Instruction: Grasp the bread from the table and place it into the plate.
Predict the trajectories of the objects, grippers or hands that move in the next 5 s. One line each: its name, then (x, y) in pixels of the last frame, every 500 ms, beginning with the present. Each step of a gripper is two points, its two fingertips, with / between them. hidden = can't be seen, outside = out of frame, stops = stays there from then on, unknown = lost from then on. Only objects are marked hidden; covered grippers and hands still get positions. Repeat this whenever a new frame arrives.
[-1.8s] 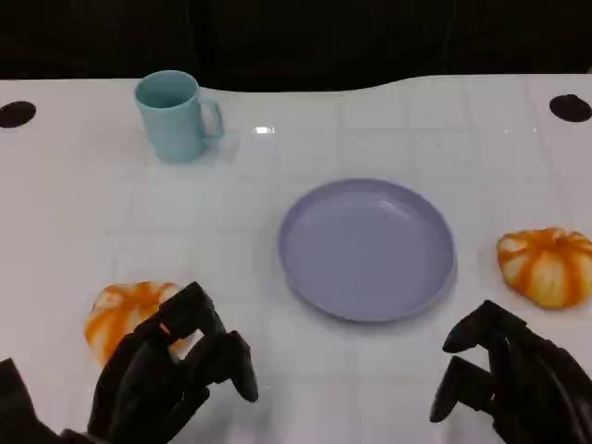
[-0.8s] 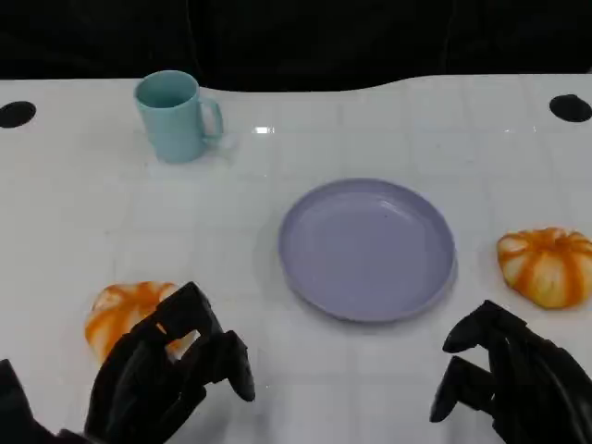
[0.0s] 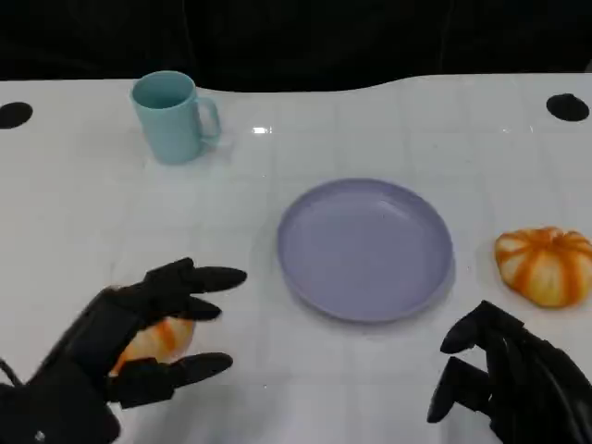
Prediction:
orange striped bread roll: (142, 326) (142, 326) (142, 326) (142, 326) (142, 326) (147, 322) (154, 317) (173, 283) (192, 249) (218, 218) (272, 202)
left gripper: (230, 361)/(245, 276) (186, 370)/(212, 271) (142, 380)/(179, 265) (133, 367)/(167, 277) (130, 356)/(163, 284) (137, 350)/(161, 292) (146, 339)/(172, 288) (173, 307)/(187, 256) (200, 275)/(201, 225) (232, 245)/(224, 196) (284, 232)/(280, 182)

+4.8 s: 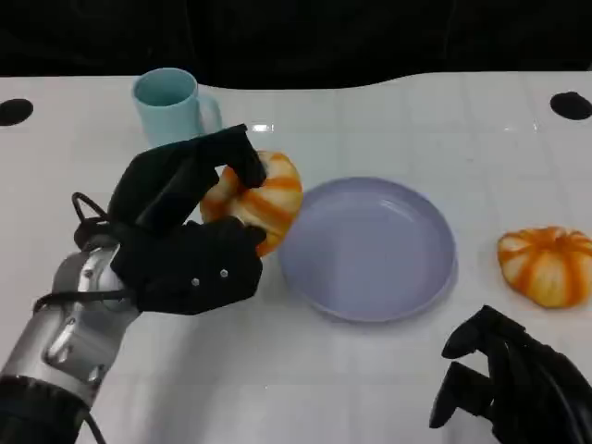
orange striped bread roll: (251, 204) (305, 198) (351, 210) (364, 217) (347, 242) (339, 256) stops
left gripper: (264, 235)/(256, 184) (314, 228)/(314, 179) (352, 235)/(360, 191) (365, 242)/(374, 200) (354, 263)/(380, 185) (346, 264)/(380, 169) (337, 254)/(355, 162) (289, 272)/(303, 196) (256, 282)/(279, 222) (236, 297)/(257, 325) (222, 312)/(241, 368)
right gripper: (433, 425)/(444, 355) (430, 430)/(441, 359) (431, 430)/(443, 359) (426, 432)/(438, 361) (425, 434)/(438, 362) (423, 436)/(437, 364) (423, 436)/(436, 364) (424, 437)/(437, 364) (422, 430)/(436, 358) stops

